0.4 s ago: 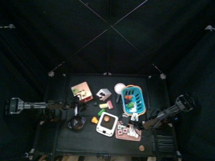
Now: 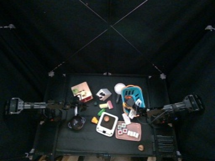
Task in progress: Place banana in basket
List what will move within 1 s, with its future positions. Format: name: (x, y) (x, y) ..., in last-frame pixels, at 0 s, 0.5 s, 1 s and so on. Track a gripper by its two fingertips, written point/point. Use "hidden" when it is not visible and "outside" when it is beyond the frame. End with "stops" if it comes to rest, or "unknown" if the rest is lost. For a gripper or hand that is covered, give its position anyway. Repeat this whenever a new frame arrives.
robot's left gripper: (89, 105)/(89, 110) (91, 103)/(91, 109) (90, 99)/(90, 105)
robot's right gripper: (125, 106)/(128, 102) (132, 100)/(136, 99) (132, 100)/(138, 98)

